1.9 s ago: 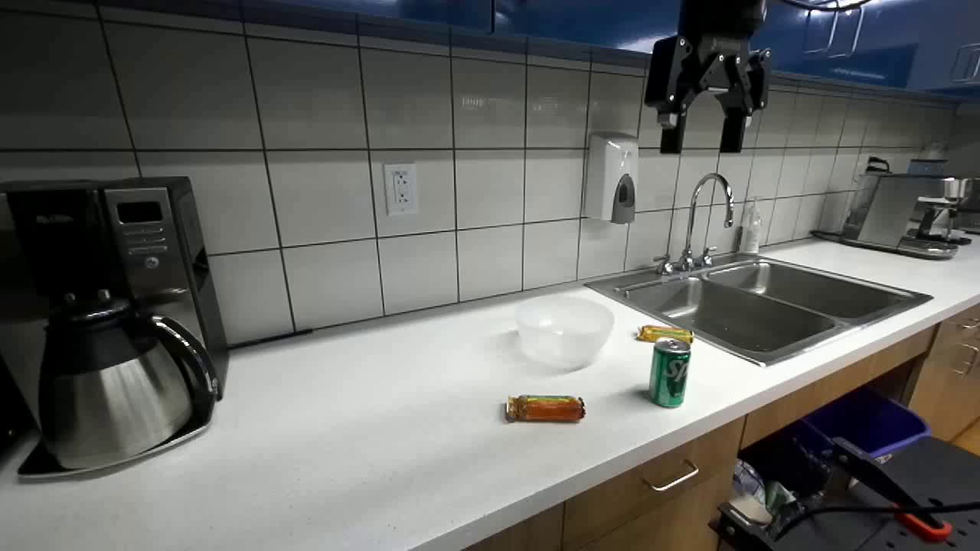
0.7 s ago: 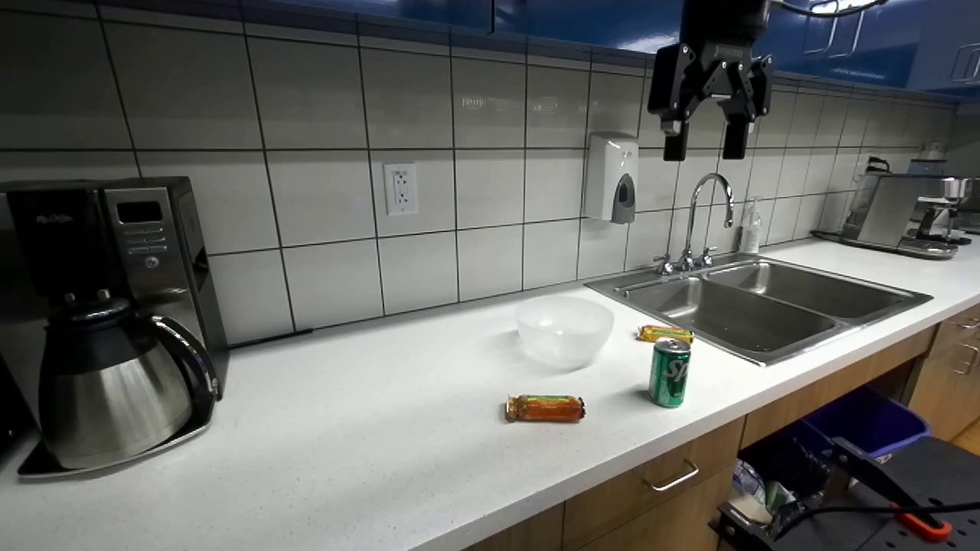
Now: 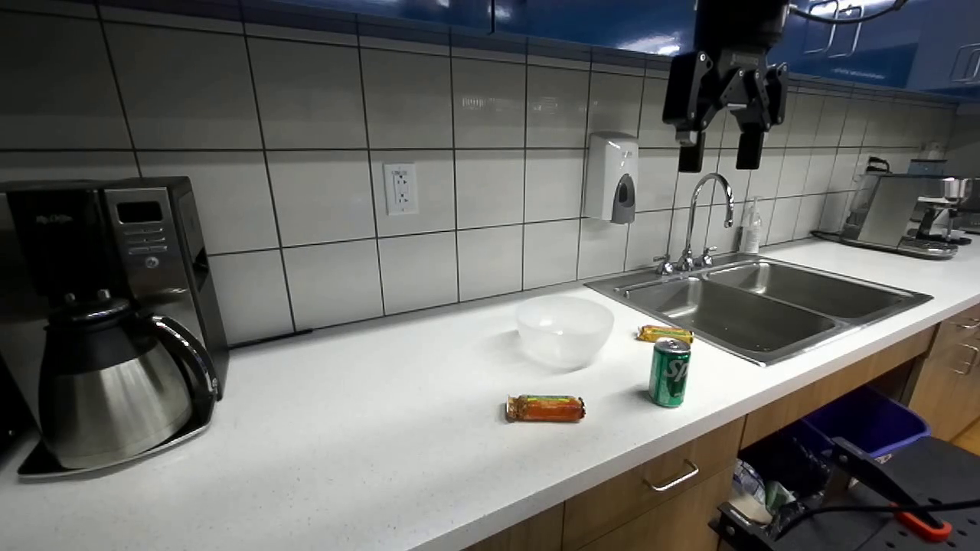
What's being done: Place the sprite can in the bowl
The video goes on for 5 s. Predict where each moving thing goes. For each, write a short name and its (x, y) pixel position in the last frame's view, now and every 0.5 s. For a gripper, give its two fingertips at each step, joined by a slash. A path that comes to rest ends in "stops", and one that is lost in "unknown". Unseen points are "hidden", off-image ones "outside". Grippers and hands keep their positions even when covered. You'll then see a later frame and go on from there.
gripper: (742, 168)/(693, 172) (761, 186)/(716, 193) (775, 214)/(735, 225) (768, 235)/(729, 246) (760, 269)/(720, 282) (758, 304)/(718, 318) (763, 321)/(721, 337) (755, 331)/(708, 345) (739, 338)/(690, 348) (716, 338)/(668, 346) (699, 339)/(652, 347)

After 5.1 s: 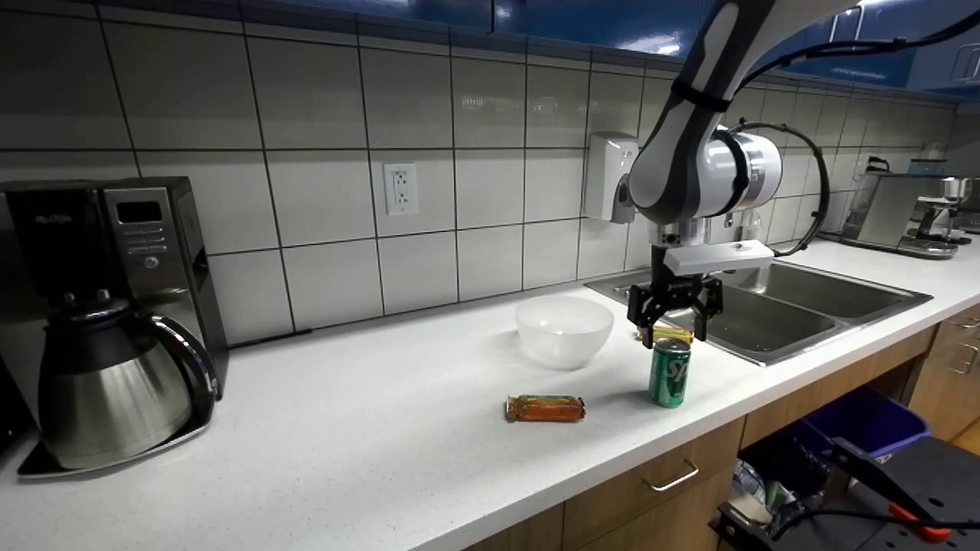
green Sprite can: (669, 372) (669, 372) (669, 372) (669, 372) (669, 372) (665, 357) (656, 328) (646, 303) (632, 295) (614, 298) (595, 300)
gripper: (697, 339)/(651, 348) (682, 347)/(636, 356) (683, 352)/(637, 360) (690, 356)/(643, 364) (685, 365)/(653, 370) (681, 357)/(650, 361) (671, 323)/(640, 327) (663, 298)/(632, 302) (649, 284)/(617, 289) (628, 284)/(597, 289) (607, 294)/(577, 298)

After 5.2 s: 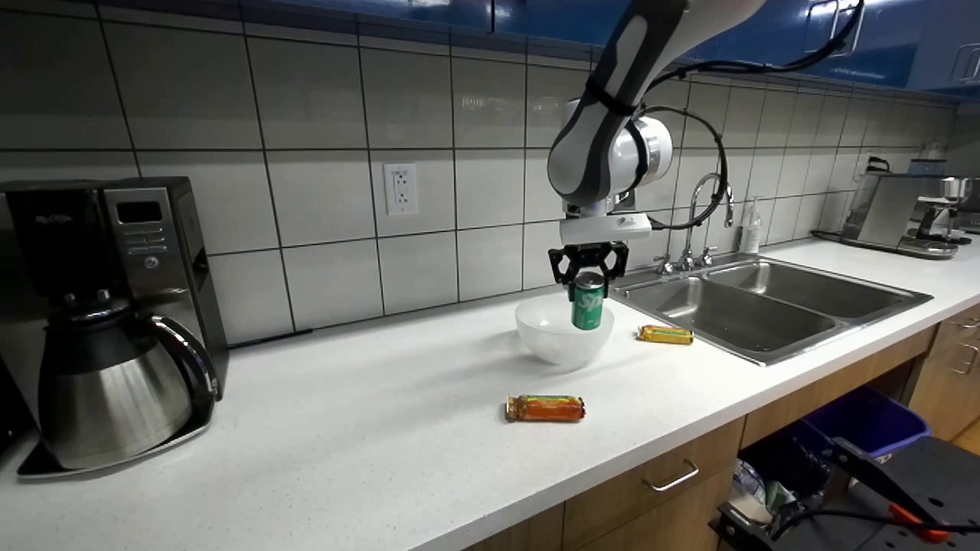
green Sprite can: (588, 302) (581, 310) (574, 318) (575, 323) stops
gripper: (603, 296)/(573, 300) (594, 305)/(565, 308) (591, 313)/(562, 313) (595, 326)/(566, 323) (598, 326)/(564, 322) (602, 323)/(559, 318) (595, 310)/(553, 305) (598, 297)/(555, 292) (614, 297)/(567, 293) (649, 291)/(594, 287) (695, 284)/(631, 278)

